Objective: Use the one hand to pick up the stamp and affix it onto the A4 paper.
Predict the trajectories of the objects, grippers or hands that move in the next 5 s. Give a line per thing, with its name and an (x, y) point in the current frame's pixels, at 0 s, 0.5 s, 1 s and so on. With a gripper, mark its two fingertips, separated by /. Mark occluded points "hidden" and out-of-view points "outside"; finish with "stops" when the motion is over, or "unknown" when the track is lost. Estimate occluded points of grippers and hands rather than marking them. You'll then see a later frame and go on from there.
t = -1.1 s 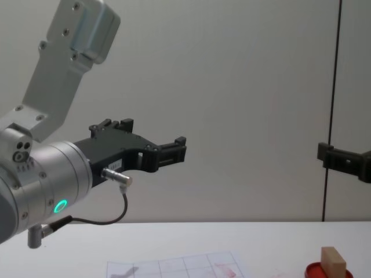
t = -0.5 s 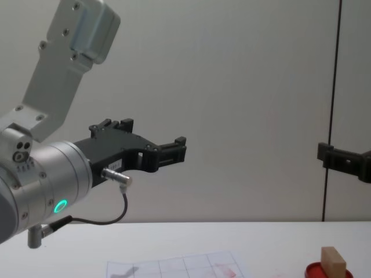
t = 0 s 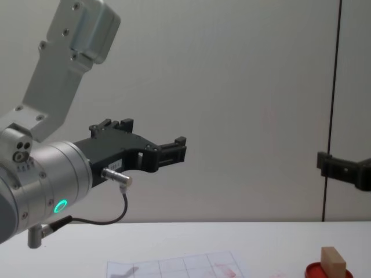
wooden stamp: (333, 263) (333, 263) (333, 263) (333, 263) (333, 263) (335, 265) (337, 267) (334, 260) (307, 235) (260, 219) (235, 254)
robot's right gripper: (322, 154)/outside (327, 192)/outside (316, 224)/(370, 217) (310, 242)/(364, 235) (314, 249)/(352, 244) (327, 251)/(342, 249) (334, 260)/(346, 258) (334, 260)/(346, 259) (308, 213)/(319, 211) (253, 204)/(265, 202) (230, 242)/(241, 239)

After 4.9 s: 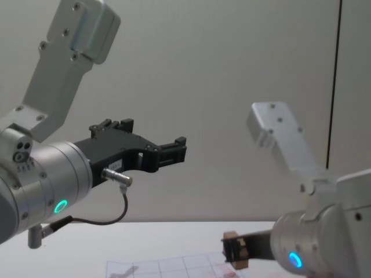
wooden stamp: (235, 250) (233, 267) (231, 268) (230, 269) (234, 244) (263, 206) (305, 219) (330, 244) (337, 261) (336, 265) (337, 264)
robot's right gripper: (232, 237)/(243, 234) (229, 256)/(240, 253) (228, 263)/(239, 261) (227, 270)/(238, 267) (229, 243)/(240, 241) (261, 187)/(273, 186) (302, 204)/(314, 203) (326, 235)/(338, 233) (335, 253)/(348, 251) (322, 252)/(347, 249) (307, 228)/(356, 222)

